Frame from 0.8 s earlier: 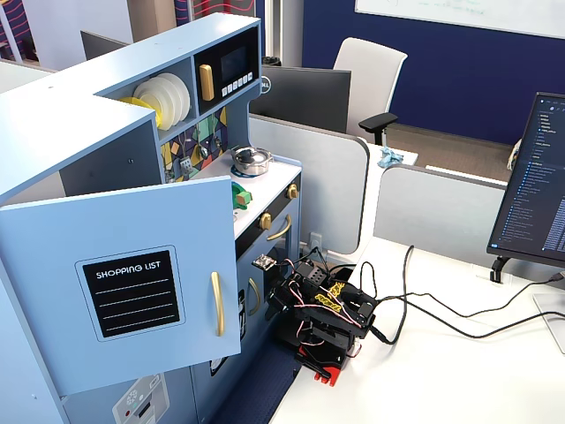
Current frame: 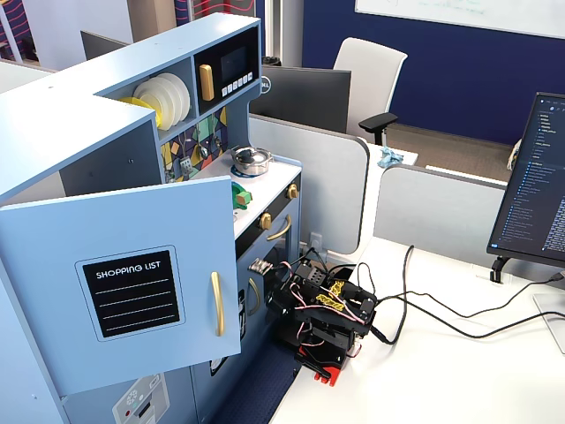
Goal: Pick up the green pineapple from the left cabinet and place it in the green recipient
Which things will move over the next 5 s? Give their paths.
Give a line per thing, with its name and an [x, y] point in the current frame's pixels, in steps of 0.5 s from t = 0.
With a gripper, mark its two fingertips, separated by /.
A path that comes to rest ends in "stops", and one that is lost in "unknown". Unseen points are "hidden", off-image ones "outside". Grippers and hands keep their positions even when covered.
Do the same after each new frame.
black robot gripper: [264, 322]/[267, 319] [219, 300]/[221, 296] [191, 276]/[192, 270] [180, 279]/[182, 265] [169, 306]/[165, 283] [162, 314]/[157, 291] [150, 314]/[146, 291] [138, 311]/[134, 291] [131, 309]/[129, 297] [138, 302]/[136, 290] [169, 261]/[170, 249]

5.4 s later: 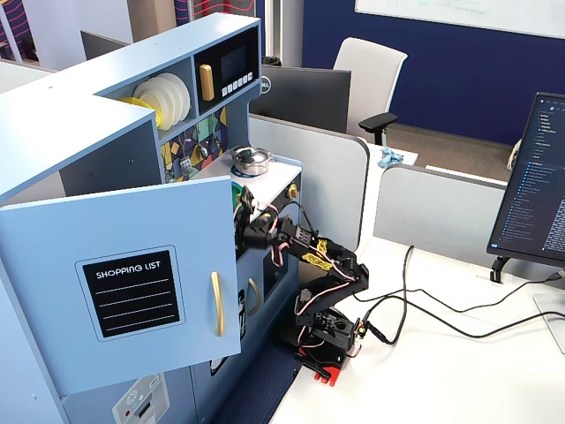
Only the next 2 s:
black robot gripper: [194, 228]/[197, 217] [185, 196]/[191, 186] [183, 188]/[191, 177] [192, 214]/[198, 200] [201, 240]/[206, 223]

